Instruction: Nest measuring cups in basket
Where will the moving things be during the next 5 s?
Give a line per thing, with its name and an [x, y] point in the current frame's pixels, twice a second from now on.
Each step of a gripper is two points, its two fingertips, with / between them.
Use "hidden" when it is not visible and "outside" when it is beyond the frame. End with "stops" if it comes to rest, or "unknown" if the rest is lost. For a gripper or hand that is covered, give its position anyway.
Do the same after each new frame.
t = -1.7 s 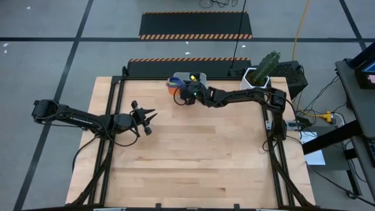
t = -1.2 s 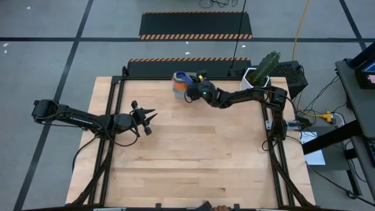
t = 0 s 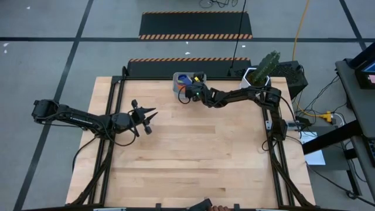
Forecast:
stack of colorful measuring cups: [185, 83] [185, 84] [186, 85] [185, 86] [186, 87] [188, 88] stops
robot's right gripper: [192, 79]/[192, 78] [192, 81]/[192, 80] [193, 82]/[192, 81] [192, 85]/[192, 81] [192, 85]/[192, 79] [194, 88]/[194, 81] [194, 89]/[195, 82] [195, 93]/[196, 86] [193, 93]/[195, 85] [197, 105]/[197, 105] [211, 117]/[211, 117]

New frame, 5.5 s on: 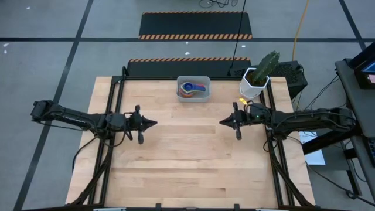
robot's left gripper: [157, 122]/[157, 122] [157, 125]/[157, 125] [157, 124]/[157, 124] [157, 122]/[157, 122] [155, 121]/[155, 121] [155, 122]/[155, 122] [155, 123]/[155, 123] [152, 123]/[152, 123] [150, 125]/[150, 126] [145, 123]/[145, 123] [144, 122]/[144, 122]
robot's right gripper: [218, 122]/[218, 122] [225, 126]/[225, 126] [228, 128]/[228, 128] [232, 129]/[232, 129] [236, 133]/[236, 133] stops

